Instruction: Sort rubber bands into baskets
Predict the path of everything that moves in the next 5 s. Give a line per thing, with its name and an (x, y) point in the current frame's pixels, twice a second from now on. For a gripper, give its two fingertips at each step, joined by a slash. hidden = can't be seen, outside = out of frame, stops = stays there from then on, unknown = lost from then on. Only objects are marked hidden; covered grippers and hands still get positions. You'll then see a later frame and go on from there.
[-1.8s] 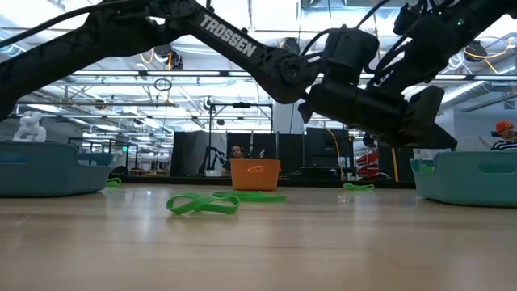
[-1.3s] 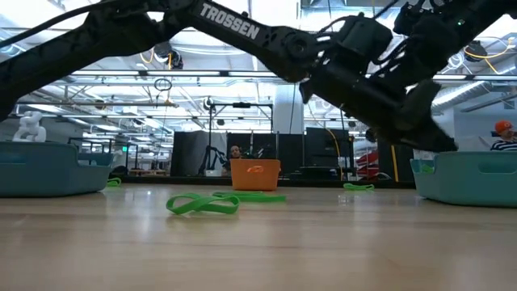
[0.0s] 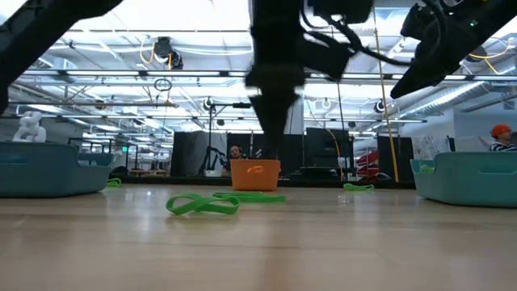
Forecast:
green rubber band: (238, 195) (238, 195) (240, 195) (242, 195) (242, 195) (242, 195) (297, 174) (367, 149) (426, 131) (440, 146) (448, 158)
robot's left gripper: (273, 146)/(273, 151) (229, 166)/(226, 167) (213, 193)/(208, 198) (222, 175)/(218, 178) (230, 189)/(226, 192) (227, 202)/(224, 203) (273, 166)/(273, 166) (397, 90)/(397, 90) (437, 107)/(437, 107) (462, 127)/(462, 127) (455, 143)/(470, 136)
robot's right gripper: (392, 94)/(392, 97) (398, 94)/(397, 98) (396, 90)/(394, 94) (395, 91)/(393, 95) (394, 94)/(393, 97) (394, 94)/(393, 97) (399, 96)/(397, 99) (401, 85)/(399, 89) (400, 80)/(398, 84) stops

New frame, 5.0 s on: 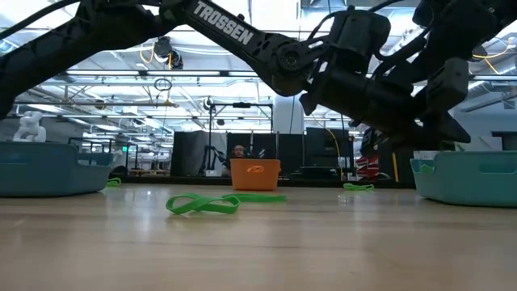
green rubber band: hidden hidden hidden hidden hidden hidden hidden hidden (494, 108) (473, 112) (439, 119)
robot's left gripper: (455, 143)/(470, 136) (417, 134)/(435, 126) (316, 123)/(326, 120) (408, 82)/(421, 78) outside outside outside outside outside (471, 112)/(472, 112) (460, 106)/(461, 106)
robot's right gripper: (401, 81)/(398, 85) (401, 81)/(398, 85) (409, 78)/(405, 85) (469, 34)/(455, 56) outside outside outside outside outside outside/(514, 74) (474, 86)/(465, 91)

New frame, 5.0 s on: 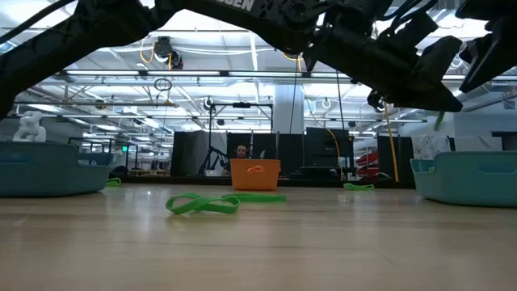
green rubber band: (439, 119) (452, 145) hidden hidden hidden hidden hidden hidden hidden hidden hidden
robot's left gripper: (460, 106)/(461, 106) (474, 129)/(474, 129) (475, 136)/(484, 134) (470, 144)/(486, 141) (421, 117)/(433, 113) (341, 143)/(347, 144) (287, 148)/(290, 153) (278, 118)/(285, 121) (269, 138)/(274, 143) stops
robot's right gripper: (474, 86)/(465, 91) (449, 90)/(445, 93) (459, 92)/(456, 98) (478, 117)/(484, 122) (480, 129)/(485, 132) (468, 138)/(471, 138) (454, 153)/(457, 153) (435, 162)/(439, 162) (430, 170)/(430, 170) (429, 171)/(426, 171) (425, 171)/(424, 171)

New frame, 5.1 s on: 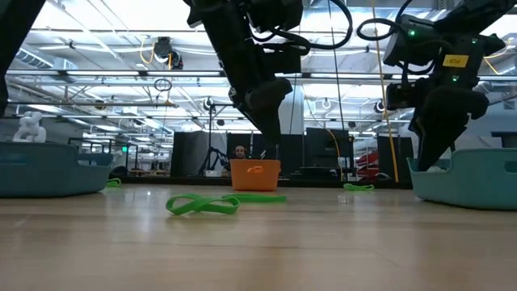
green rubber band: (358, 187) (358, 187) (358, 187) (358, 187) (358, 187) (358, 187) (358, 187) (353, 170) (347, 147) (336, 123) (332, 108)
robot's left gripper: (272, 138)/(278, 142) (281, 136)/(287, 139) (325, 147)/(334, 145) (336, 159)/(346, 160) (319, 141)/(327, 139) (215, 112)/(220, 114) (209, 109)/(216, 108) (212, 107)/(219, 106) (231, 96)/(238, 93) (295, 114)/(304, 102) (321, 115)/(325, 99)
robot's right gripper: (423, 170)/(421, 170) (405, 158)/(402, 159) (409, 124)/(407, 129) (415, 86)/(414, 95) (386, 101)/(389, 105) (359, 155)/(365, 157) (365, 188)/(374, 187) (371, 188)/(371, 188) (356, 136)/(356, 136) (338, 110)/(338, 110) (335, 97)/(335, 97)

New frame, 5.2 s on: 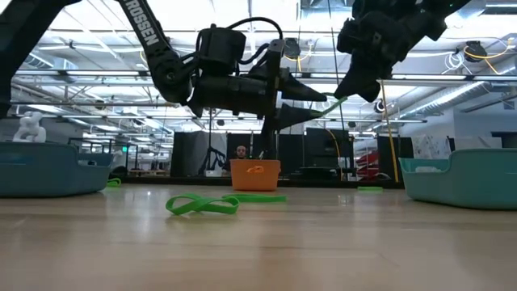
green rubber band: (334, 106) (344, 107) (355, 108) (400, 104) (438, 131) (443, 153) (437, 157) (432, 163) (427, 167) stops
robot's left gripper: (322, 113)/(326, 98) (325, 105)/(325, 105) (328, 108)/(328, 108) (394, 75)/(394, 75) (454, 130)/(454, 130) (452, 149)/(456, 148) (441, 156)/(457, 151) (435, 147)/(448, 147) (442, 144)/(450, 153) (407, 122)/(413, 131) (268, 183)/(265, 187)
robot's right gripper: (335, 97)/(335, 97) (335, 96)/(335, 98) (349, 89)/(347, 96) (374, 83)/(371, 92) (386, 76)/(383, 87) stops

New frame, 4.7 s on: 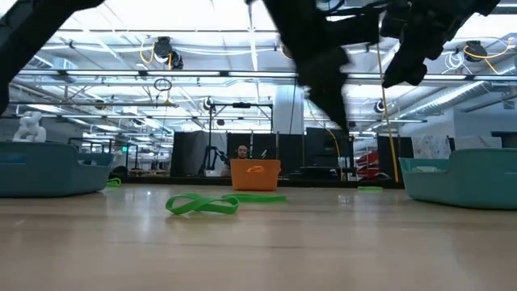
green rubber band: (254, 198) (254, 198) (254, 198) (272, 187) (321, 164) (380, 146) (438, 128) (441, 160) (441, 161) hidden hidden
robot's left gripper: (350, 125)/(353, 131) (248, 199)/(244, 206) (250, 200)/(244, 204) (251, 201)/(251, 201) (349, 134)/(349, 134) (430, 71)/(430, 71) (447, 104)/(448, 104) (448, 141)/(448, 141) (440, 144)/(453, 140) (363, 110)/(371, 107) (205, 102)/(199, 98)
robot's right gripper: (387, 76)/(383, 87) (383, 77)/(379, 87) (379, 80)/(376, 90) (383, 83)/(379, 93) (382, 83)/(379, 92) (388, 86)/(384, 96) (388, 86)/(384, 96) (385, 89)/(382, 97) (387, 90)/(384, 98) (385, 100)/(385, 105) (374, 82)/(370, 91)

